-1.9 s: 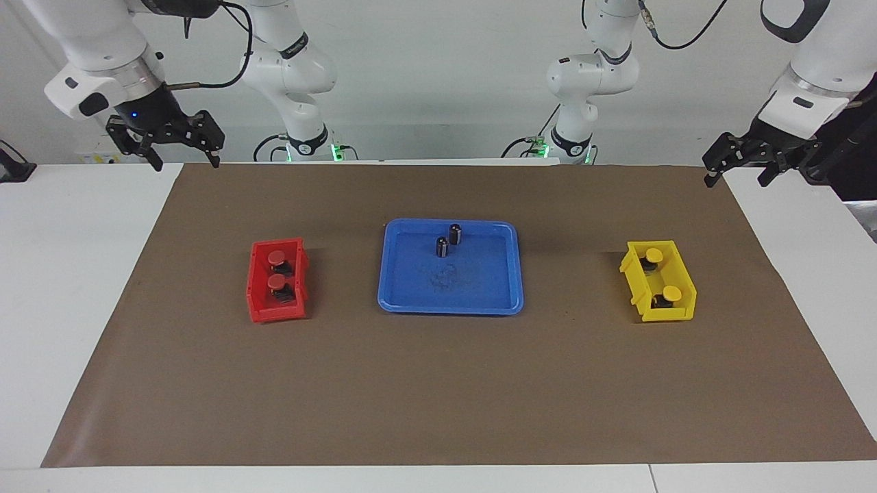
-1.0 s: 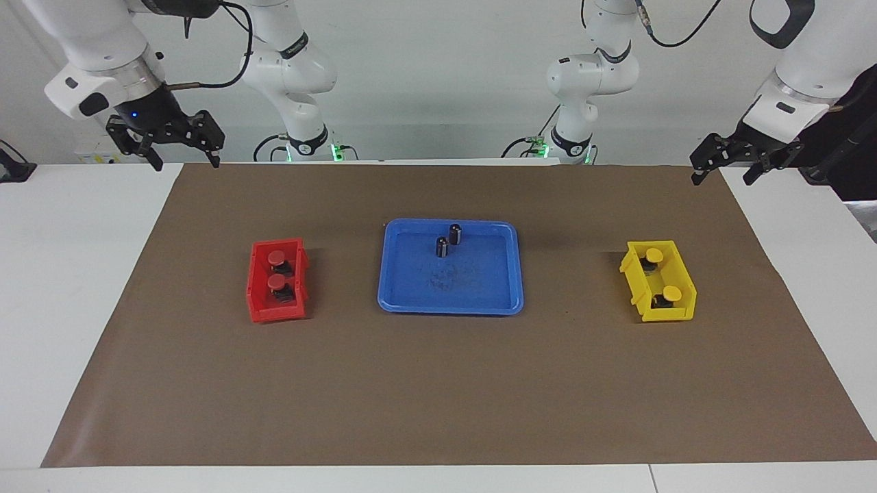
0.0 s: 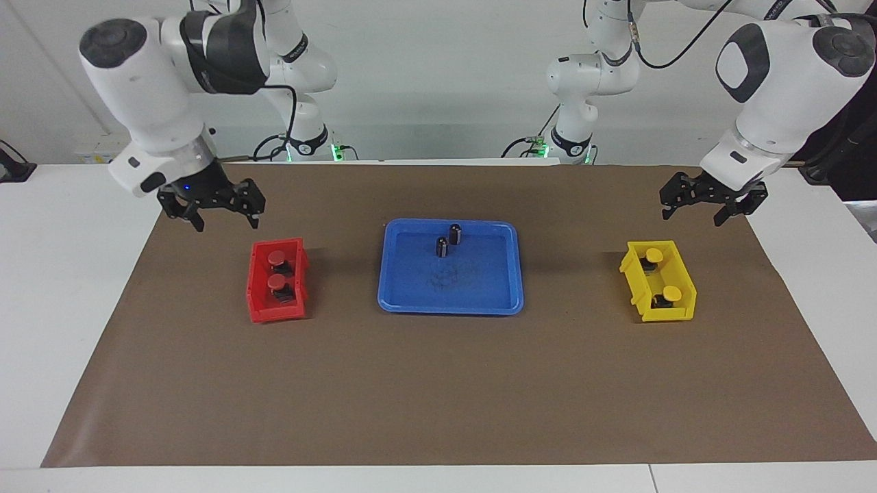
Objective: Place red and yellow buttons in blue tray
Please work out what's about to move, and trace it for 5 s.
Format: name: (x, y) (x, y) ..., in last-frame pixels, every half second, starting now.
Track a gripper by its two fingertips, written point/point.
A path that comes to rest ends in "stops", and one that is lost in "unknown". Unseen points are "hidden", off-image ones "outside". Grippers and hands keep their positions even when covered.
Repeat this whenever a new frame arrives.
red button: (278, 286) (278, 286) (278, 286) (278, 286) (278, 286) (282, 270) (348, 267) (429, 270) (436, 272) stops
robot's left gripper: (669, 216)/(717, 222) (671, 216)/(719, 221) (676, 208)/(725, 213) (676, 207)/(725, 212) (677, 206)/(726, 211) (672, 228)/(720, 227) (600, 250)/(642, 245) (655, 266)/(693, 262) (670, 301)/(698, 300) (668, 303)/(695, 301) (666, 301)/(683, 300)
robot's right gripper: (202, 227)/(253, 224) (240, 284)/(281, 281) (258, 286)/(289, 284) (262, 288)/(290, 286) (269, 288)/(286, 286) (263, 268)/(282, 265) (381, 267)/(400, 267) (431, 271)/(448, 272) (422, 274)/(449, 275) (340, 263)/(379, 264) (251, 259)/(288, 255)

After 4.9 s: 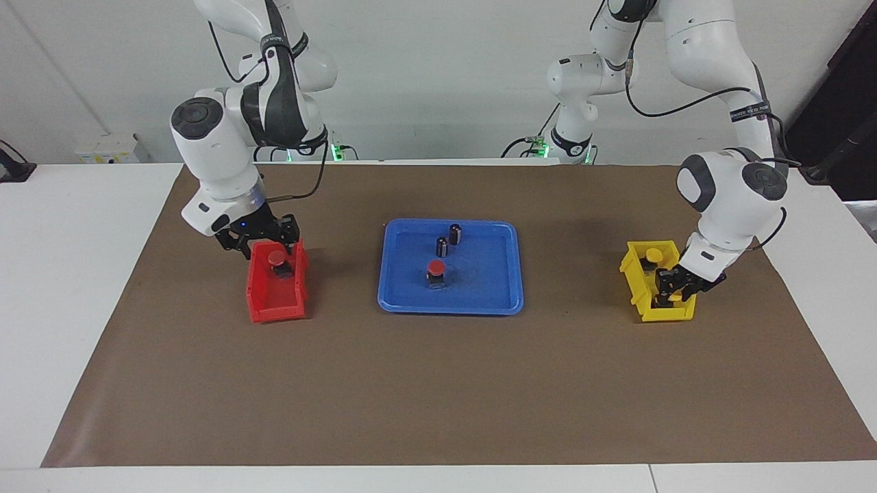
red button: (278, 262) (278, 262) (278, 262) (278, 262) (277, 263) (274, 254) (367, 257) (402, 273) stops
yellow button: (669, 297) (636, 280) (562, 266) (485, 262) (477, 271) stops
robot's left gripper: (663, 301)/(685, 300) (690, 279)/(709, 278) (531, 268)/(549, 265) (478, 262)/(494, 260) (470, 274)/(485, 271) (480, 255)/(517, 249) (612, 243)/(655, 241) (680, 250)/(720, 250) (661, 252)/(691, 252) (645, 255)/(674, 255) (648, 261)/(664, 261)
robot's right gripper: (250, 256)/(289, 252) (259, 268)/(289, 265) (265, 268)/(291, 265) (267, 266)/(291, 262) (265, 266)/(282, 263) (262, 255)/(280, 251) (354, 257)/(372, 256) (390, 273)/(407, 273) (394, 274)/(411, 274) (336, 259)/(378, 261) (223, 196)/(271, 200)

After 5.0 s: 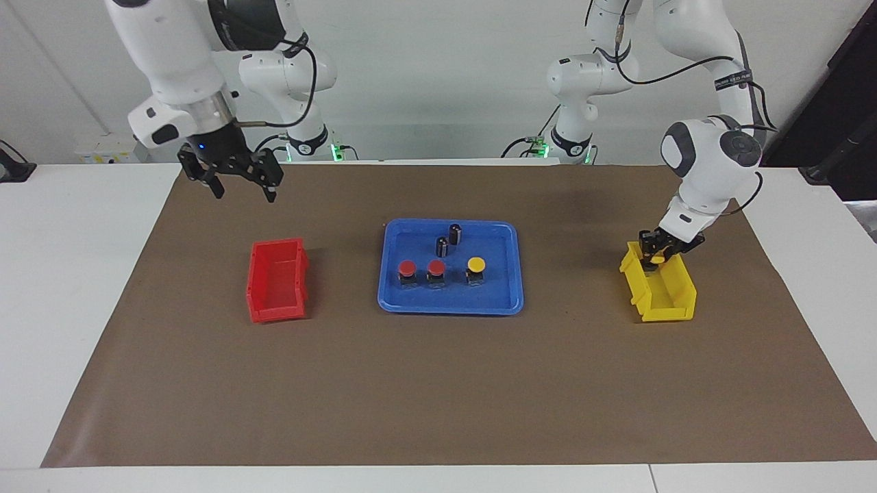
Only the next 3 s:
yellow button: (654, 260) (659, 243) (533, 245) (507, 264) stops
robot's left gripper: (648, 261)/(664, 261) (662, 240)/(681, 238) (521, 242)/(538, 239) (496, 265)/(512, 262) (499, 269)/(515, 265) (497, 263)/(534, 255) (545, 249)/(586, 244)
robot's right gripper: (223, 196)/(271, 200) (192, 179)/(242, 182) (192, 186)/(243, 189) (193, 186)/(244, 189) (193, 188)/(244, 189) (165, 185)/(214, 190) (158, 185)/(208, 188)

